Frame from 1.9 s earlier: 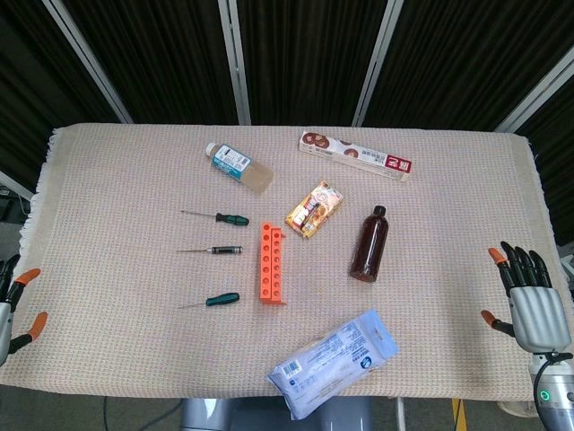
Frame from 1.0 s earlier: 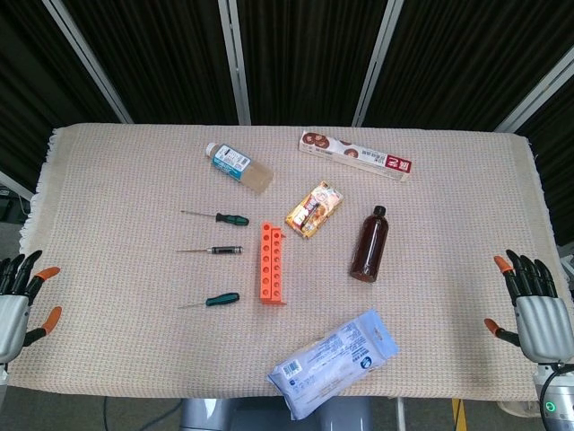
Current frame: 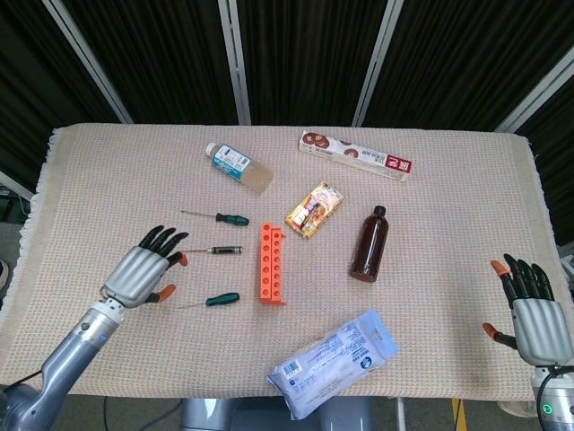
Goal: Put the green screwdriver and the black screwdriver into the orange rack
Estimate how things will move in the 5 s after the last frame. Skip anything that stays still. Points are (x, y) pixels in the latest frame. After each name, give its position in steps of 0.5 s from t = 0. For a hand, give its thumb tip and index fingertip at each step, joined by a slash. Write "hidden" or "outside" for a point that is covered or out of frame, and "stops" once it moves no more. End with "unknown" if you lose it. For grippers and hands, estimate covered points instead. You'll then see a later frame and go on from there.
green screwdriver with rounded handle: (213, 301) (213, 301) (213, 301) (213, 301) (213, 301) (213, 301) (216, 298) (211, 288) (233, 279) (248, 274) (252, 271)
left robot hand: (174, 286)/(186, 265) (229, 304)/(240, 286) (231, 304)/(240, 286) (232, 304)/(241, 286) (233, 303)/(243, 287) (232, 303)/(241, 290) (233, 301)/(240, 289) (229, 284)/(233, 272) (236, 282)/(241, 269) (247, 278)/(251, 266) (250, 274)/(254, 263)
right robot hand: (483, 324)/(491, 261) (486, 327)/(495, 264) (488, 329)/(497, 266) (489, 331)/(499, 268) (492, 333)/(503, 270) stops

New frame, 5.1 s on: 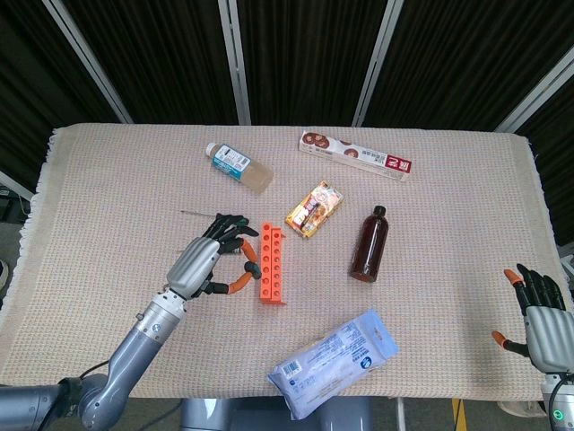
green screwdriver with rounded handle: (252, 270) (260, 271) (263, 274) (262, 265) (260, 264) (262, 266) (270, 270) (280, 272) stops
left robot hand: (250, 274)/(255, 262) (259, 274)/(264, 262) (261, 277)/(265, 266) (256, 268)/(268, 225) (233, 260)/(242, 219) (256, 260)/(272, 227) (265, 261)/(285, 238) (268, 265)/(287, 243) (270, 263)/(290, 242) (291, 273)/(311, 251) (297, 277)/(314, 251)
right robot hand: (493, 332)/(505, 270) (493, 333)/(505, 271) (493, 334)/(506, 272) (494, 334)/(504, 274) (491, 331)/(500, 272) (494, 334)/(504, 274) (495, 334)/(505, 274) (495, 335)/(506, 275) (498, 335)/(509, 276) (501, 338)/(515, 279) (502, 339)/(516, 279)

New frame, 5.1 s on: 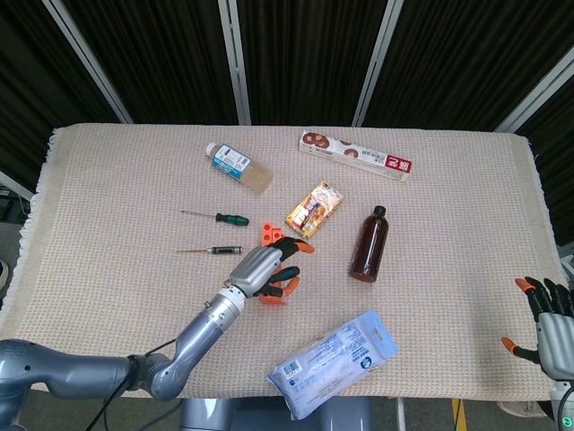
green screwdriver with rounded handle: (282, 276) (282, 276) (281, 275) (279, 274) (274, 275) (269, 275) (266, 276) (264, 279) stops
left robot hand: (298, 277)/(314, 251) (301, 281)/(317, 258) (298, 274)/(315, 269) (294, 271)/(309, 274) (287, 274)/(304, 276) (280, 271)/(299, 272) (276, 270)/(295, 272) (274, 274)/(295, 265) (270, 274)/(282, 234) (218, 240)/(232, 219) (210, 238)/(219, 225)

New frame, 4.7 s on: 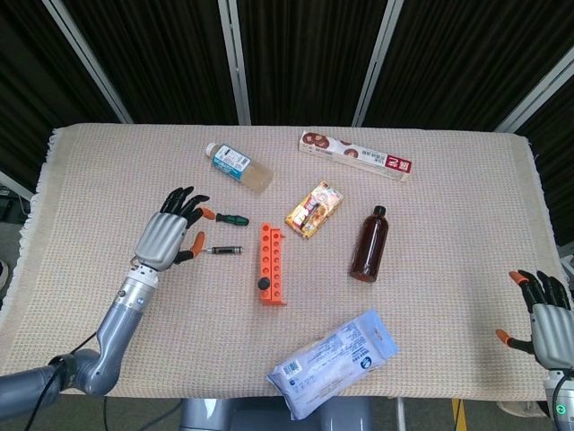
black screwdriver with silver cap: (213, 251) (213, 251) (213, 251) (213, 251) (213, 250) (216, 248) (229, 236) (248, 228) (264, 227) (267, 231) (266, 234)
left robot hand: (202, 233)/(214, 218) (215, 242)/(222, 230) (228, 249)/(234, 235) (236, 253)/(242, 239) (237, 253)/(243, 242) (239, 253)/(243, 243) (240, 239)/(242, 228) (250, 227)/(251, 214) (263, 224)/(265, 211) (265, 227)/(268, 214) (264, 231)/(266, 218)
right robot hand: (497, 330)/(509, 272) (498, 330)/(510, 273) (501, 333)/(515, 275) (503, 334)/(518, 276) stops

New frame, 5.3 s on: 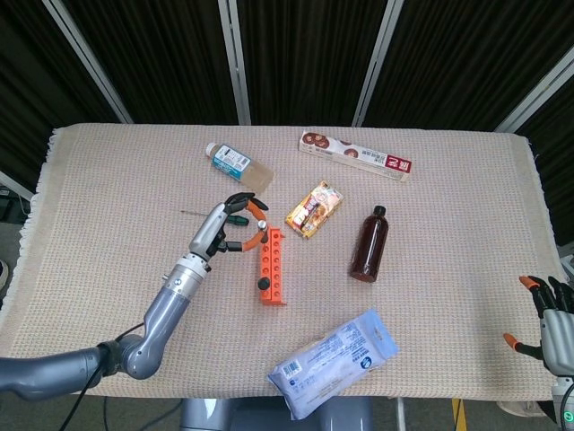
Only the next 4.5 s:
left robot hand: (263, 233)/(265, 220) (264, 240)/(267, 229) (262, 243)/(264, 233) (263, 242)/(265, 231) (262, 242)/(264, 230) (262, 241)/(264, 231) (262, 244)/(263, 233) (261, 245)/(261, 221) (245, 241)/(244, 195) (149, 245)/(148, 203)
right robot hand: (504, 334)/(520, 277) (503, 334)/(519, 277) (502, 333)/(518, 276) (503, 333)/(518, 276) (503, 333)/(518, 277) (502, 333)/(518, 277) (502, 333)/(518, 277) (502, 333)/(518, 277) (502, 330)/(517, 273) (496, 316)/(511, 256)

